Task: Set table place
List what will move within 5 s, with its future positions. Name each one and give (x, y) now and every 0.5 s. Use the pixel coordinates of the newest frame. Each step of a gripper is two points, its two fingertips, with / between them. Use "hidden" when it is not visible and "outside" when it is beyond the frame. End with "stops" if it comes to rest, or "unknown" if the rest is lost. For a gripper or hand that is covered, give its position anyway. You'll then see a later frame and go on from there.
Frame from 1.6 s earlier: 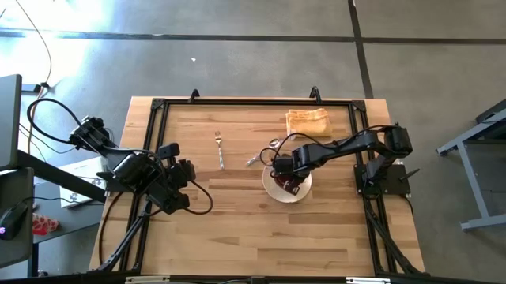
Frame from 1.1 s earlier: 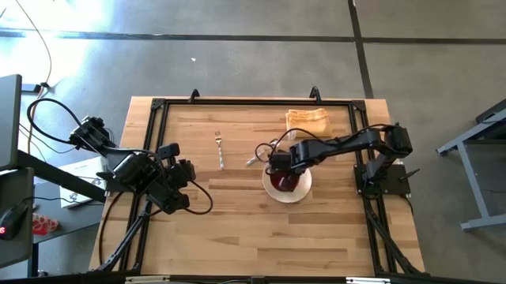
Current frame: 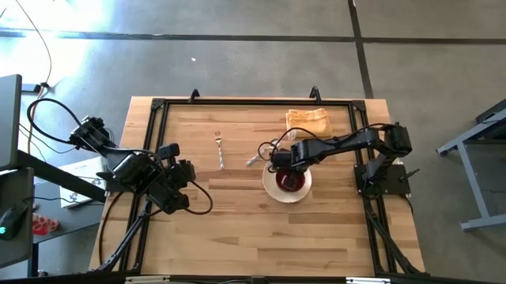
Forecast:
silver fork: (220, 150) (220, 150) (220, 150) (220, 150) hidden hidden (220, 150) (220, 150) (224, 150) (228, 155) (233, 163)
robot's left gripper: (192, 175)/(192, 175) (192, 175)/(192, 175) (199, 180)/(199, 180) (214, 161)/(214, 161) (220, 149)/(222, 152) (228, 157)/(235, 162) (212, 146)/(221, 150) (216, 148)/(225, 151) (220, 151)/(228, 154) (226, 152)/(226, 153) (239, 163)/(239, 163)
robot's right gripper: (293, 169)/(293, 169) (285, 163)/(285, 163) (287, 156)/(287, 156) (320, 134)/(320, 134) (336, 124)/(336, 124) (353, 126)/(353, 126) (357, 126)/(357, 126) (357, 126)/(357, 126) (358, 127)/(358, 127) (358, 127)/(358, 127) (364, 124)/(364, 124)

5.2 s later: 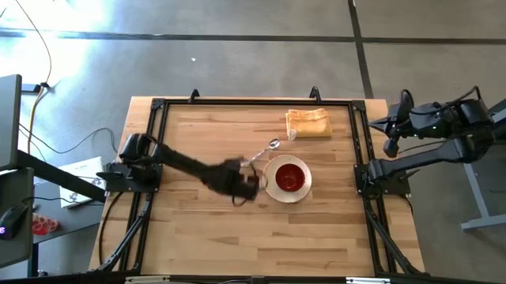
robot's left gripper: (239, 178)/(239, 178) (239, 185)/(239, 185) (250, 172)/(250, 172) (250, 182)/(250, 182) (250, 181)/(251, 181) (250, 180)/(253, 180) (238, 163)/(240, 165) (241, 135)/(242, 141) (260, 126)/(259, 137) (262, 136)/(262, 146) (262, 136)/(263, 146)
robot's right gripper: (367, 126)/(367, 126) (371, 127)/(371, 127) (371, 129)/(371, 129) (371, 129)/(371, 129) (371, 129)/(371, 129) (371, 129)/(371, 129) (358, 132)/(358, 132) (334, 135)/(334, 135) (333, 131)/(333, 131) stops

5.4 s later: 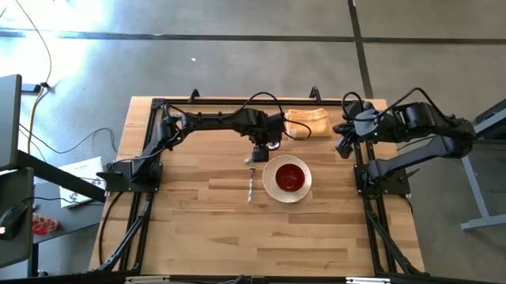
silver spoon: (263, 152) (263, 154) (263, 153) (263, 153) (265, 138) (272, 92) (269, 82) stops
robot's left gripper: (264, 137)/(264, 148) (261, 143)/(262, 153) (260, 147)/(261, 156) (262, 150)/(263, 156) (265, 142)/(265, 142) (278, 89)/(278, 89) (267, 81)/(267, 81) (268, 86)/(268, 86) stops
robot's right gripper: (333, 129)/(333, 129) (332, 129)/(332, 129) (332, 129)/(332, 129) (332, 129)/(332, 129) (332, 129)/(332, 129) (327, 113)/(327, 113) (288, 107)/(288, 107) (269, 99)/(272, 89) (264, 100)/(268, 89) (258, 91)/(262, 80) (260, 87)/(260, 86)

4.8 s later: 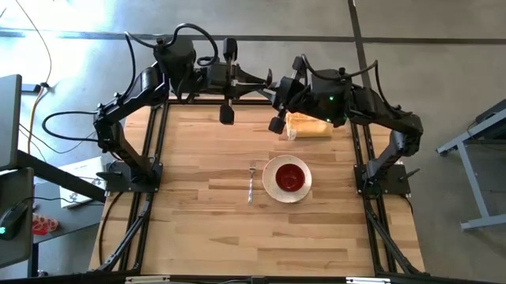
silver spoon: (266, 81) (266, 81) (315, 85) (300, 126) (300, 164) (308, 183) (309, 190) (312, 188) stops
robot's left gripper: (269, 85)/(269, 85) (268, 82)/(268, 87) (263, 90)/(260, 108) (247, 101)/(245, 114) (233, 96)/(231, 109) stops
robot's right gripper: (260, 87)/(260, 86) (263, 85)/(263, 85) (307, 77)/(307, 77) (310, 134)/(310, 134) (313, 181)/(313, 181) (318, 202)/(318, 202) (319, 204)/(319, 204) (315, 192)/(315, 192) (324, 196)/(324, 196) stops

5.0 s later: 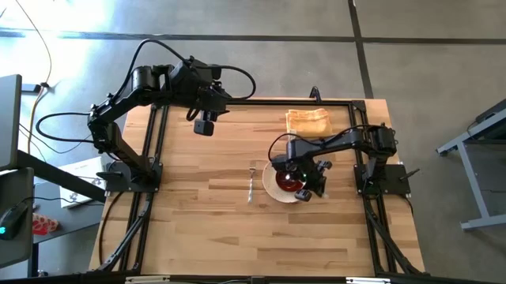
silver spoon: (311, 185) (301, 186) (300, 187) (301, 184) (312, 186) (316, 187) (312, 189) (309, 189) (305, 186) stops
robot's right gripper: (321, 196)/(321, 196) (313, 196)/(313, 196) (312, 197)/(312, 197) (312, 194)/(312, 194) (318, 190)/(318, 190) (331, 200)/(331, 200) (326, 199)/(326, 199) (319, 200)/(319, 200) (313, 198)/(314, 197) (313, 190)/(313, 190) (319, 194)/(320, 193)

